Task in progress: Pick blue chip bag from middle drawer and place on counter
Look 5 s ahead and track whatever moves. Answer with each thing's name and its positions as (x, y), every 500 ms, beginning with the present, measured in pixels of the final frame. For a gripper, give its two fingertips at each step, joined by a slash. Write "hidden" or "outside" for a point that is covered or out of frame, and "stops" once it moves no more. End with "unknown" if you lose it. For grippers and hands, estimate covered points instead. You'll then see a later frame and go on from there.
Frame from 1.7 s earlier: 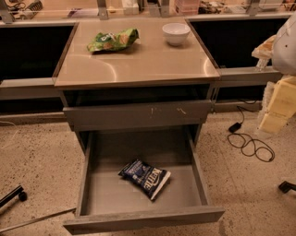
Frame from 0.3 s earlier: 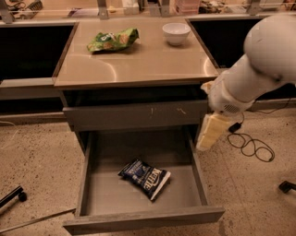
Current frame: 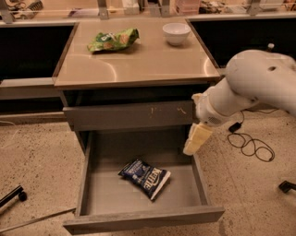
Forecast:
robot gripper with yellow fingers: (186, 153)/(193, 97) (186, 150)/(193, 94) (184, 152)/(191, 96) (168, 170)/(177, 121) (155, 185)/(164, 140) (147, 195)/(155, 151) (146, 195)/(154, 153) (139, 197)/(149, 158) (132, 192)/(145, 158) (132, 192)/(144, 158) (133, 189)/(143, 162)

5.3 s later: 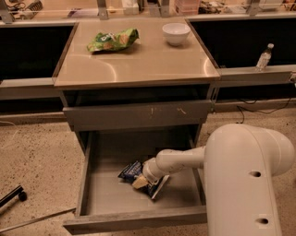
blue chip bag: (144, 179) (145, 163) (145, 147) (145, 134) (143, 125) (145, 124) (154, 123) (160, 105) (156, 94) (150, 78) (141, 62)
robot gripper with yellow fingers: (134, 186)/(141, 165) (135, 169)/(142, 151) (137, 152)/(142, 137) (138, 138)/(142, 125) (136, 130)/(140, 116) (138, 129)/(142, 114) (146, 127)/(151, 112) (152, 109)/(157, 93) (148, 99)/(153, 82) (142, 84)/(147, 65) (136, 68)/(140, 48)

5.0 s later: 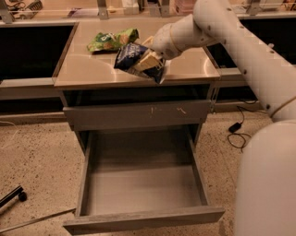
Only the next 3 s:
blue chip bag: (141, 62) (142, 42) (142, 22) (144, 38) (146, 55) stops
robot gripper with yellow fingers: (136, 68)/(140, 48) (136, 47)/(140, 29) (136, 27)/(141, 10) (137, 43)/(142, 28) (137, 59)/(142, 46) stops

